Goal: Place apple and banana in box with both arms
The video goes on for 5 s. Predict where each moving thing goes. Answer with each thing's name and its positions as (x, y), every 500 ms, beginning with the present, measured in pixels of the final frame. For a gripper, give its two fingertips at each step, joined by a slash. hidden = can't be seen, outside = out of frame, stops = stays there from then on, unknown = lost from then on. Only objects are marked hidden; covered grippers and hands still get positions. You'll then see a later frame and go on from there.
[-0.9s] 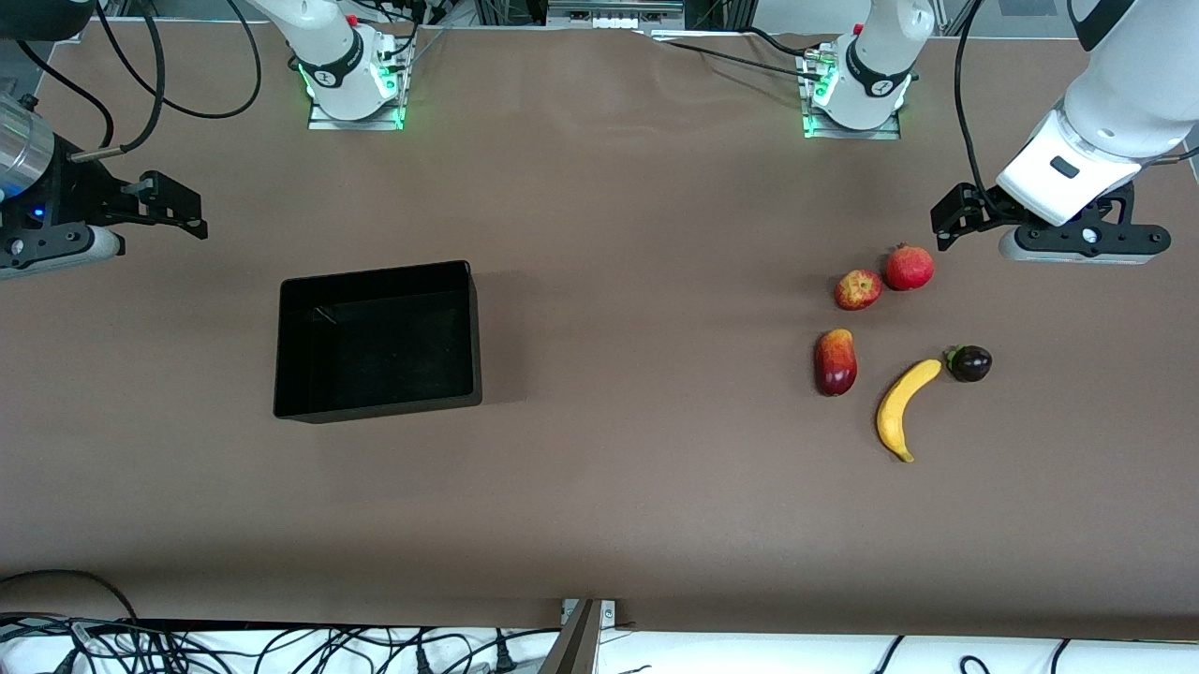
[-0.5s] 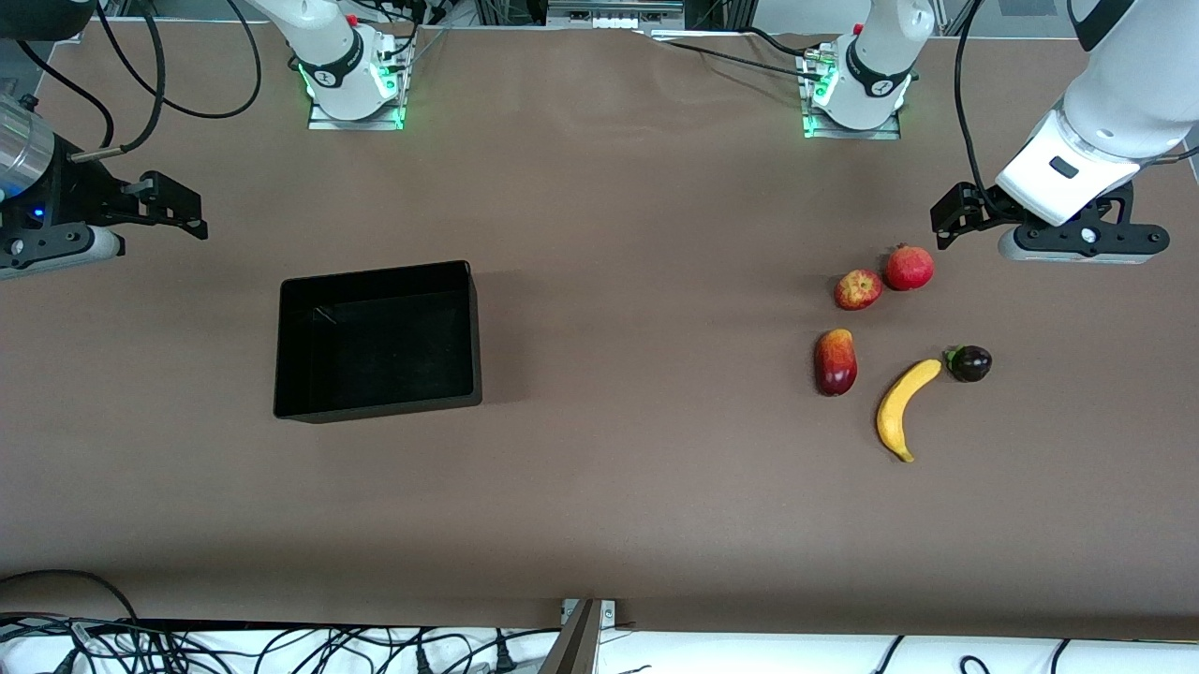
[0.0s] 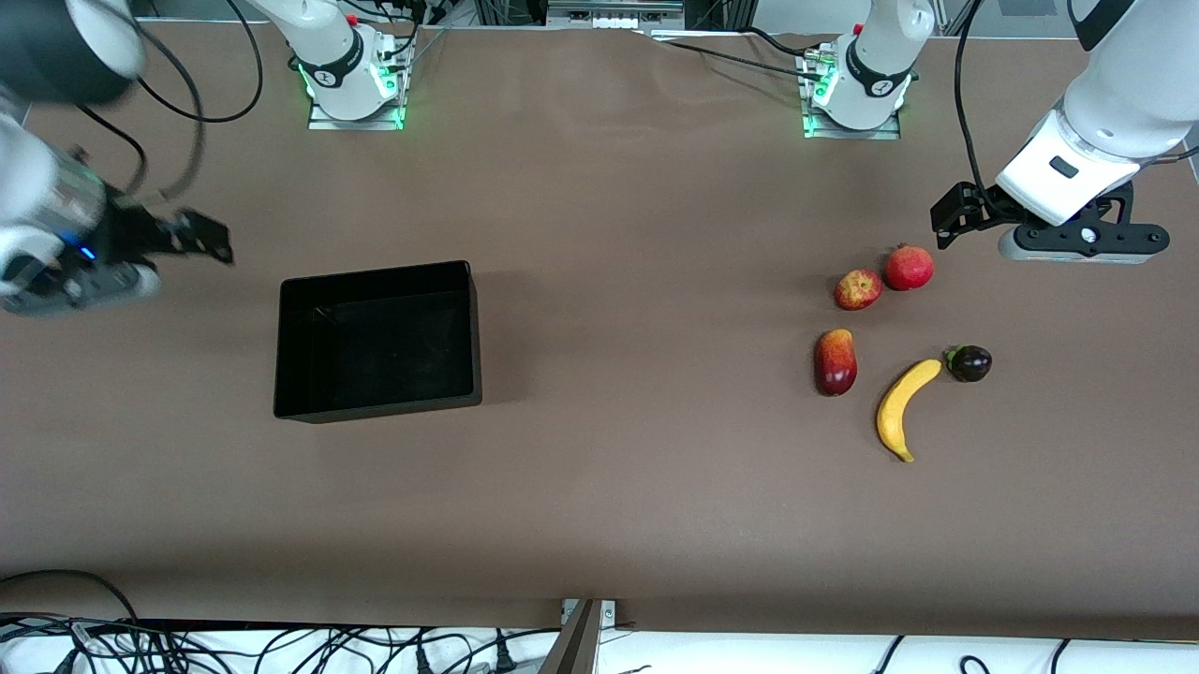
black box: (378, 341) (378, 341) (373, 342) (382, 349) (527, 333) (690, 334) (712, 338) stops
robot's left gripper: (942, 243)/(1019, 245) (942, 242)/(1019, 244) (941, 242)/(1019, 244) (938, 239)/(1015, 242) (930, 235)/(1008, 239) (929, 234)/(1007, 238) (926, 232)/(1004, 236) (925, 230)/(1003, 234) (900, 241)/(970, 245) (871, 290)/(928, 292) (842, 292)/(891, 297)
robot's right gripper: (156, 270)/(226, 257) (247, 348)/(301, 341) (263, 355)/(296, 352) (288, 360)/(290, 360) (411, 350)/(413, 350) (600, 332)/(601, 332) (621, 338)/(623, 338) (602, 344)/(630, 345) (399, 332)/(466, 333) (253, 238)/(321, 238) (180, 234)/(249, 233)

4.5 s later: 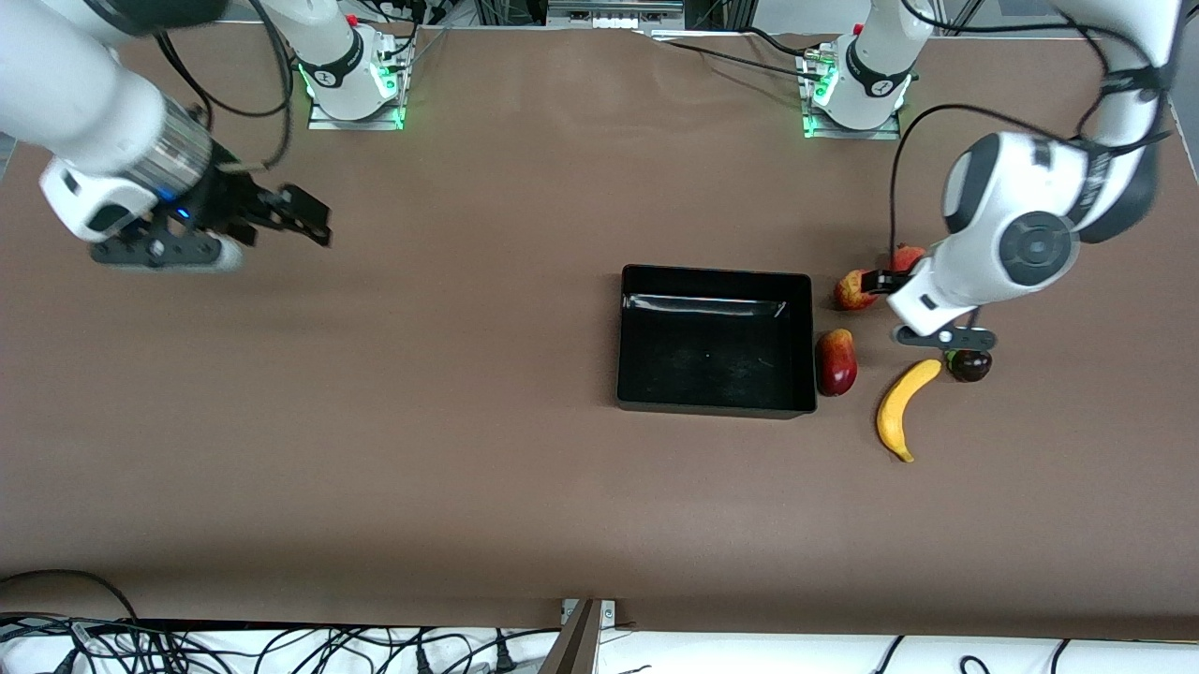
red-yellow apple: (858, 288) (861, 290) (863, 291) (862, 292) (791, 297) hidden (749, 307) stops
yellow banana: (901, 404) (901, 404) (901, 404) (901, 404) (901, 404) (901, 404) (901, 404) (901, 404) (901, 404) (903, 391) (905, 376)
robot's left gripper: (872, 289)/(929, 292) (842, 292)/(891, 297) (842, 292)/(878, 296) (856, 295)/(894, 300) (769, 302)/(807, 304) (736, 306)/(771, 308) (740, 322)/(792, 321) (845, 355)/(901, 367) (879, 392)/(925, 416) (890, 398)/(908, 408) (902, 389)/(920, 399)
robot's right gripper: (255, 239)/(323, 240) (180, 234)/(250, 233) (153, 234)/(228, 235) (143, 235)/(221, 237) (145, 236)/(223, 238) stops

